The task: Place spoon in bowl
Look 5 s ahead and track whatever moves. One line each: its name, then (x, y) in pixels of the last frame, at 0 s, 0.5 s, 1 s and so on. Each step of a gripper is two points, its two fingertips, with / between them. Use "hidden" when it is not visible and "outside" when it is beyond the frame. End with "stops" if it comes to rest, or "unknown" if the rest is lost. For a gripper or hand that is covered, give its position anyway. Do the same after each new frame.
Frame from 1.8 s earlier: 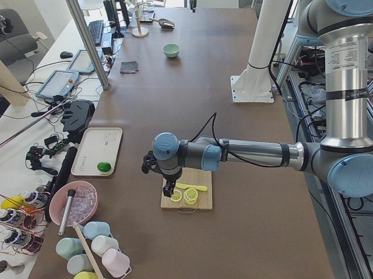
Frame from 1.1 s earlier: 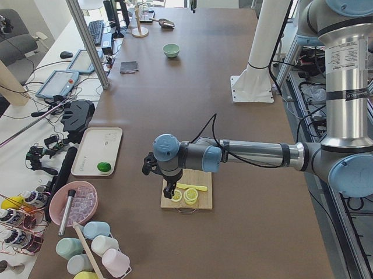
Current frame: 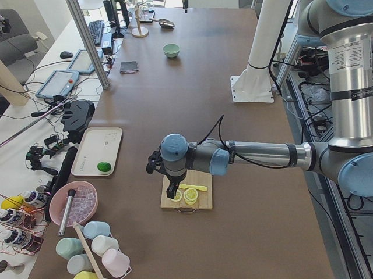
left gripper: (170, 199)/(174, 195) (170, 200)/(174, 196) (170, 201)/(174, 197) (169, 198)/(172, 194) (168, 195)/(171, 191) (168, 191)/(171, 187) (169, 186)/(172, 183) (171, 182)/(173, 178) (173, 179)/(175, 176) (175, 177)/(176, 174) (177, 174)/(178, 171)
right gripper: (186, 13)/(185, 12) (187, 12)/(187, 10) (189, 11)/(188, 9) (188, 15)/(187, 13) (187, 19)/(185, 17) (183, 28)/(182, 26) (178, 38)/(177, 36) (174, 46)/(173, 44) (173, 47)/(172, 45) (172, 47)/(172, 46) (172, 50)/(172, 48)

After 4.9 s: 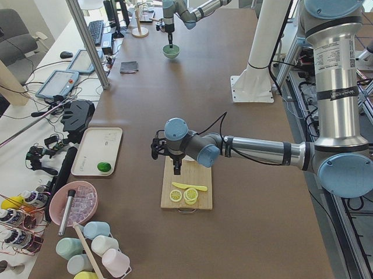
green bowl: (171, 51) (178, 61) (186, 72) (193, 78) (194, 80) stops
white spoon: (186, 158) (186, 158) (186, 158) (186, 158) (186, 157) (186, 157) (186, 156) (185, 147) (187, 125) (189, 103) (192, 81)
left gripper: (177, 175)/(178, 171) (178, 171)/(179, 168) (179, 167)/(179, 164) (178, 164)/(178, 161) (178, 163)/(178, 160) (177, 161)/(178, 159) (177, 159)/(178, 157) (177, 151)/(177, 148) (180, 128)/(180, 126) (183, 106)/(184, 104) (186, 83)/(187, 81)
right gripper: (171, 48)/(171, 47) (179, 59)/(179, 57) (187, 69)/(187, 67) (194, 75)/(194, 73) (195, 76)/(195, 74) (195, 76)/(195, 74) (196, 76)/(196, 74) (195, 71)/(195, 69) (192, 59)/(192, 57) (189, 47)/(188, 45) (185, 35)/(185, 33)

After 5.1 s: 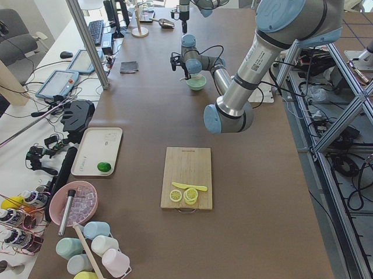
left gripper: (186, 80)/(187, 78) (183, 94)/(182, 91) (179, 107)/(177, 104) (173, 130)/(171, 127) (169, 158)/(167, 155) (170, 176)/(171, 173) (169, 186)/(172, 183) (167, 193)/(170, 189) (165, 198)/(168, 194) stops
right gripper: (185, 34)/(184, 32) (185, 32)/(185, 30) (186, 30)/(185, 28) (186, 26)/(186, 24) (187, 20)/(186, 18) (187, 16)/(187, 15) (188, 14)/(188, 12) stops

